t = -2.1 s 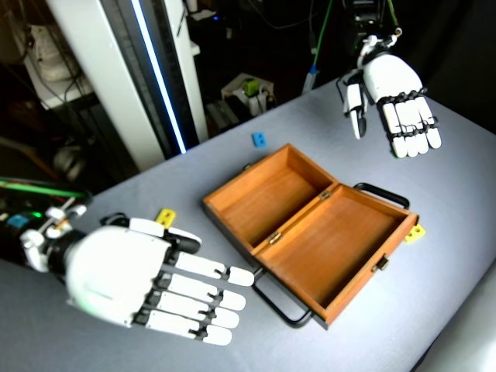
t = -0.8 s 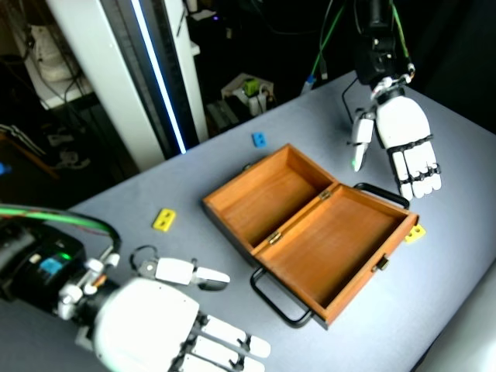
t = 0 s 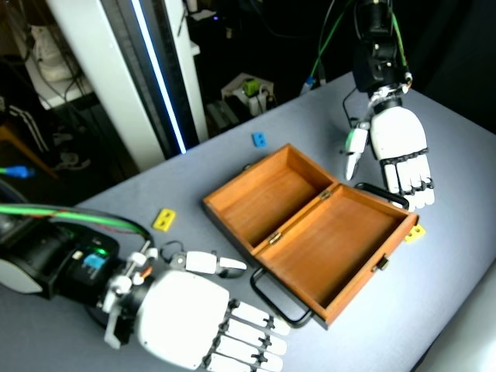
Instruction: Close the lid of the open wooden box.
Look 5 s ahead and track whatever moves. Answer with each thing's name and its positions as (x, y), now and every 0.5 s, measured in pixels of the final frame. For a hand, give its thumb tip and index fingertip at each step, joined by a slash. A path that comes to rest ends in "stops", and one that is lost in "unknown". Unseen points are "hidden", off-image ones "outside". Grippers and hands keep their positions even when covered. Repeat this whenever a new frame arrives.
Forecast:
wooden box with hinged lid: (308, 230) (305, 230) (302, 221) (298, 211) (295, 202) (294, 203) (294, 203) (294, 203) (293, 203) (291, 199) (288, 193)
left robot hand: (246, 268)/(289, 329) (243, 262)/(284, 323) (242, 252)/(285, 311) (241, 243)/(287, 298) (240, 233)/(289, 286) (235, 216)/(288, 269) (220, 230)/(266, 284) (206, 244)/(245, 299) (210, 232)/(249, 283) (218, 223)/(258, 271) (223, 219)/(266, 266)
right robot hand: (348, 179)/(398, 208) (339, 180)/(396, 209) (338, 170)/(395, 199) (337, 160)/(395, 189) (336, 150)/(394, 178) (339, 143)/(396, 168) (336, 146)/(388, 173) (332, 150)/(380, 179) (329, 154)/(372, 183) (327, 156)/(370, 184) (326, 156)/(373, 183)

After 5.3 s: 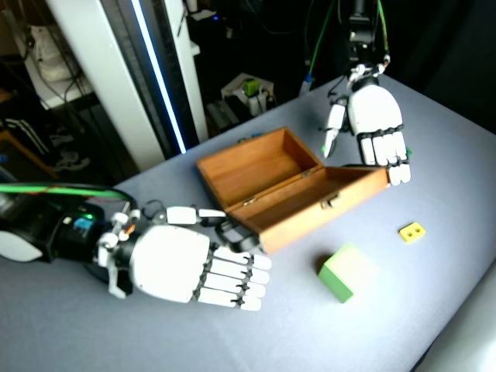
wooden box with hinged lid: (287, 190) (281, 177) (284, 167) (284, 155) (279, 154) (275, 154) (273, 155) (274, 158) (276, 160) (275, 164) (273, 170)
left robot hand: (227, 216)/(270, 263) (229, 205)/(276, 253) (222, 181)/(277, 222) (216, 158)/(276, 189) (214, 159)/(271, 187) (212, 161)/(266, 186) (208, 160)/(263, 185) (203, 159)/(260, 184) (197, 157)/(258, 183) (187, 154)/(250, 180) (183, 150)/(247, 175)
right robot hand: (325, 157)/(374, 182) (325, 144)/(377, 174) (323, 136)/(375, 164) (322, 124)/(371, 157) (322, 121)/(368, 155) (323, 118)/(364, 152) (322, 117)/(362, 151) (320, 118)/(360, 152) (318, 118)/(358, 152) (317, 119)/(356, 153) (315, 125)/(354, 155)

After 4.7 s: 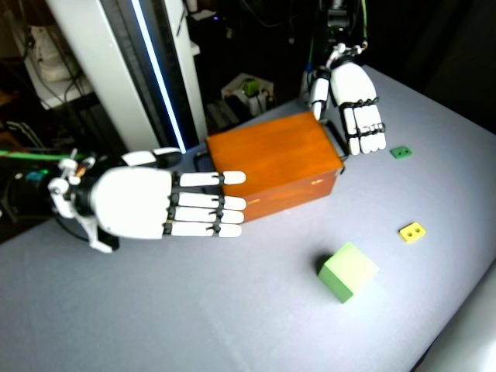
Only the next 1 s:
right robot hand: (317, 120)/(355, 154) (314, 128)/(353, 155) (316, 123)/(366, 146)

